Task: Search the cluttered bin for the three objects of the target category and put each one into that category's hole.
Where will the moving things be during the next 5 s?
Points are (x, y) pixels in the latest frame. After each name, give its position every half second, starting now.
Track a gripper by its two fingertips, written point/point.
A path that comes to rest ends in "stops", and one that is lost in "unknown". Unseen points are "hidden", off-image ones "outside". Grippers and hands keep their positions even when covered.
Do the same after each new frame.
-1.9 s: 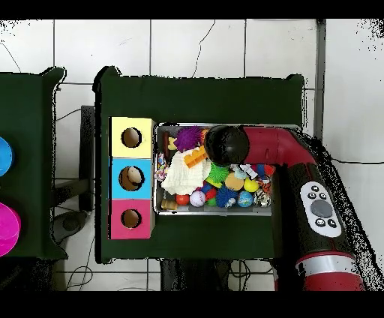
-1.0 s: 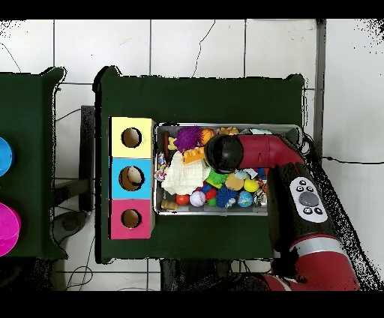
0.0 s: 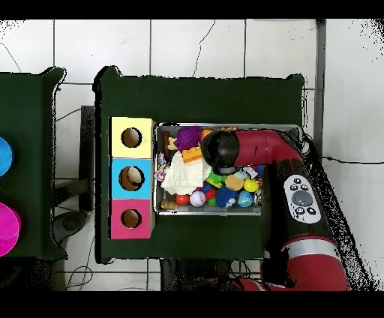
small gray animal toy: hidden hidden (212, 158) (212, 158) (212, 158) (212, 158) (212, 158) (212, 154) (204, 150) (206, 144) (206, 141)
orange building block: (199, 154) (199, 154) (199, 154) (199, 153) (199, 153) (199, 153) (198, 153) (197, 152) (187, 149) stops
black and white toy cow: (247, 170) (243, 174) (236, 178) (232, 181) hidden hidden hidden hidden hidden hidden hidden
gripper: (222, 157)/(233, 155) (226, 159)/(237, 157) (225, 163)/(236, 162) (222, 163)/(233, 163) (220, 161)/(230, 161) (219, 161)/(229, 161) (219, 160)/(228, 160) (218, 158)/(226, 157) (212, 153)/(219, 151) (217, 146)/(224, 144) (218, 152)/(226, 151)

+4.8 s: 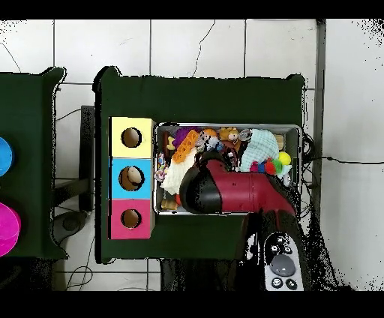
small gray animal toy: (206, 141) hidden hidden hidden hidden (140, 208) (136, 219) (133, 232) (129, 237) (129, 226) (130, 210)
gripper: (219, 147)/(227, 145) (209, 165)/(217, 164) (184, 179)/(192, 178) (174, 189)/(182, 189) (161, 197)/(170, 198) (151, 204)/(159, 206) (147, 218)/(155, 220) (143, 224)/(151, 227) (135, 232)/(143, 235) (136, 218)/(143, 221) (135, 203)/(142, 206)

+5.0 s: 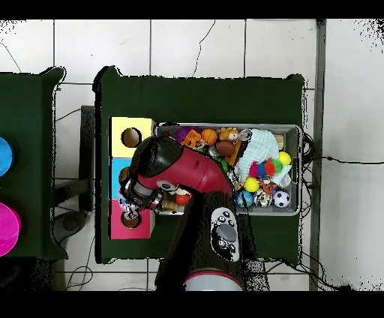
small gray animal toy: (130, 210) (127, 195) (132, 197) (137, 200) (139, 202) (138, 202) (135, 200) (132, 197) (131, 194) (132, 191) hidden
gripper: (135, 203)/(142, 206) (134, 191)/(141, 194) (138, 189)/(145, 193) (142, 194)/(149, 198) (146, 197)/(153, 201) (144, 196)/(150, 200) (140, 196)/(146, 200) (137, 195)/(143, 199) (134, 191)/(145, 198) (134, 189)/(145, 196) (135, 183)/(146, 189)

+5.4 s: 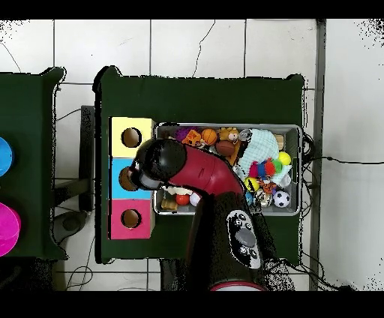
gripper: (146, 168)/(157, 174) (168, 161)/(181, 164) (192, 148)/(205, 150) (207, 136)/(220, 136) (216, 127)/(229, 127) (226, 127)/(239, 127) (238, 129)/(251, 130) (252, 137)/(264, 138) (259, 147)/(271, 148) (264, 156)/(275, 157) (266, 150)/(277, 152)

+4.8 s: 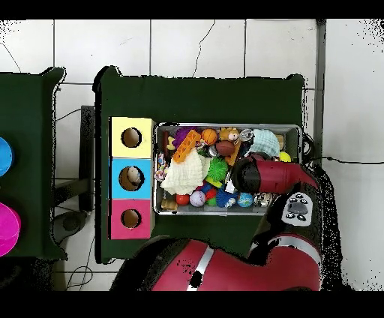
light blue cloth: (261, 154) (262, 153) (262, 151) (257, 149) (246, 146) (237, 147) (233, 149) (229, 151) (223, 155) (222, 157) (229, 157)
gripper: (266, 154)/(277, 155) (265, 148)/(276, 150) (271, 143)/(271, 143) (264, 143)/(264, 143) (247, 145)/(248, 145) (233, 150)/(233, 150) (230, 153)/(230, 153) (226, 157)/(226, 157) (222, 160)/(222, 161) (220, 162)/(220, 162) (226, 161)/(227, 161)

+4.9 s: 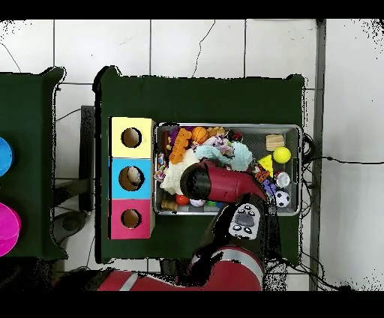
light blue cloth: (224, 157) (242, 158) (266, 159) (279, 161) (278, 160) (275, 157) (272, 154) stops
black and white toy cow: hidden hidden (236, 183) (237, 183) (237, 182) (237, 182) (237, 182) (237, 183) hidden (248, 182) (249, 183)
gripper: (225, 161)/(225, 161) (244, 161)/(244, 161) (271, 163)/(271, 163) (276, 164)/(286, 168) (271, 161)/(281, 165) (263, 150)/(274, 154) (253, 142)/(265, 146) (235, 150)/(245, 155) (222, 167)/(231, 173) (221, 187)/(231, 192) (229, 201)/(239, 206)

